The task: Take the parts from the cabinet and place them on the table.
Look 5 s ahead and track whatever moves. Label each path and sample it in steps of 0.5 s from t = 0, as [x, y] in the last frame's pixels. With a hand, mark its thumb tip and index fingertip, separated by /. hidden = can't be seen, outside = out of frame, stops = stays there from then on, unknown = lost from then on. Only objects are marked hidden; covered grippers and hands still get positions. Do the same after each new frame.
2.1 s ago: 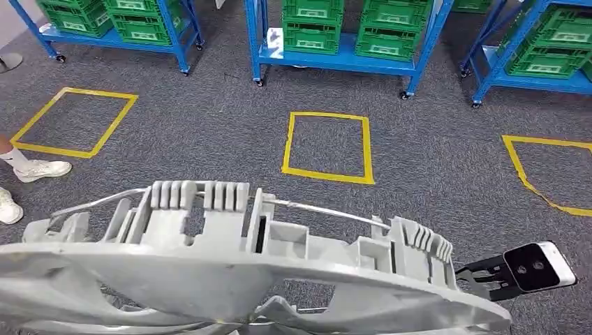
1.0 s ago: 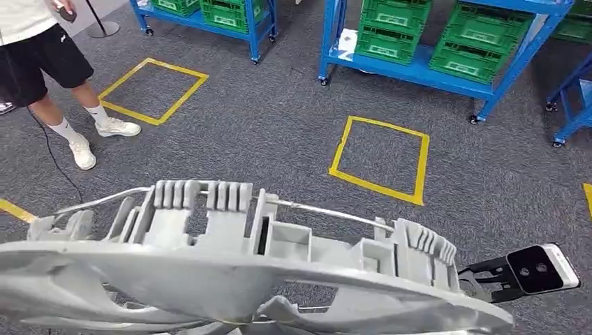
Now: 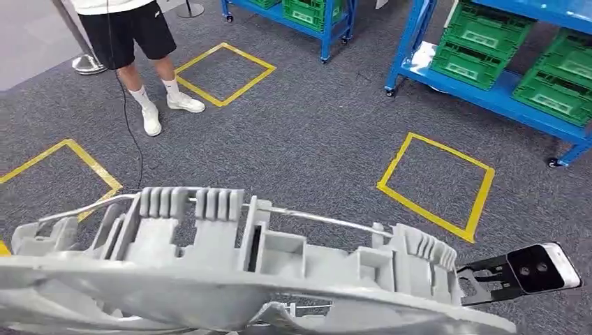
gray plastic hubcap: [229, 307] [229, 306] [228, 311] [228, 315] [232, 315] [239, 313] [242, 316] [259, 294] [271, 285] [285, 274] [275, 272]
right robot hand: [409, 329]/[363, 301] [411, 329]/[364, 298] [412, 330]/[364, 299] [414, 331]/[364, 298] [419, 332]/[369, 298] [426, 333]/[376, 300] [427, 333]/[376, 297] [438, 332]/[389, 293] [442, 331]/[394, 292] [440, 328]/[394, 291] [432, 324]/[387, 288]

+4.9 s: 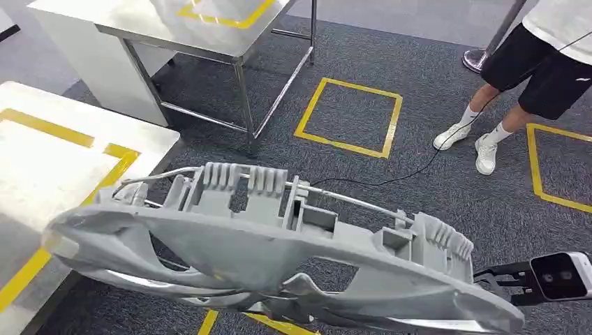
gray plastic hubcap: [278, 270] [266, 279] [267, 278] [273, 277] [273, 277] [280, 276] [278, 276] [284, 279] [289, 274] [290, 274] [289, 264]
right robot hand: [433, 324]/[388, 287] [427, 326]/[381, 291] [428, 326]/[383, 290] [433, 327]/[388, 291] [434, 327]/[389, 291] [438, 327]/[392, 291] [437, 327]/[390, 291] [440, 329]/[393, 292] [448, 326]/[400, 287] [448, 326]/[400, 287] [445, 315]/[400, 268]

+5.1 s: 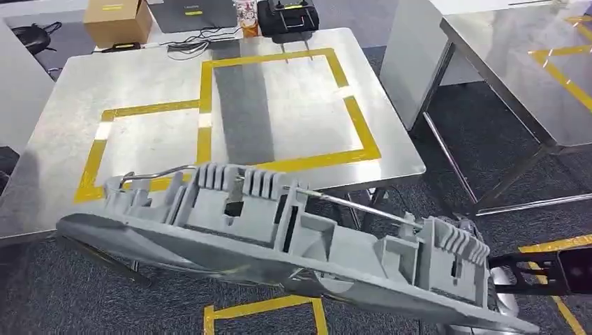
gray plastic hubcap: [289, 261] [283, 269] [279, 274] [276, 276] [280, 257] [306, 196] [355, 124] [413, 63] [459, 47] [468, 67] [434, 73]
right robot hand: [444, 312]/[400, 264] [440, 307]/[392, 255] [436, 308]/[386, 257] [435, 308]/[384, 257] [437, 301]/[388, 251] [455, 262]/[424, 217] [473, 181]/[450, 150] [468, 88]/[459, 74] [452, 60]/[459, 42] [427, 81]/[433, 59] [400, 96]/[401, 76]

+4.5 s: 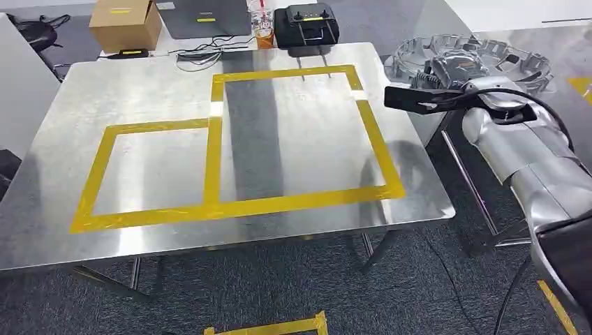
gray plastic hubcap: [468, 67] [434, 73] [401, 79] [381, 87] [365, 94] [353, 104] [342, 117] [334, 133] [325, 149] stops
right robot hand: [427, 81]/[433, 59] [400, 96]/[401, 76] [374, 110]/[370, 93] [361, 122]/[355, 107] [352, 133]/[345, 120] [342, 144]/[337, 129] [332, 153]/[330, 130] [319, 162]/[321, 118] [307, 170]/[313, 107] [315, 157]/[324, 98] [373, 154]/[388, 97]

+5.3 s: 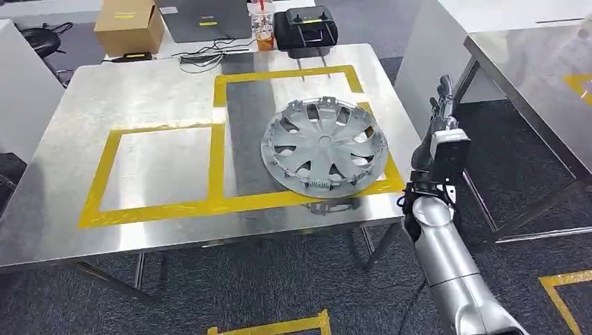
gray plastic hubcap: [325, 147] [323, 134] [317, 116] [321, 99] [317, 81] [322, 66] [324, 47] [324, 37] [328, 23] [327, 14] [327, 5]
right robot hand: [414, 155]/[433, 98] [420, 190]/[438, 129] [423, 221]/[438, 163] [416, 241]/[430, 187] [414, 250]/[426, 194] [413, 270]/[417, 234] [407, 311]/[401, 285] outside outside outside outside

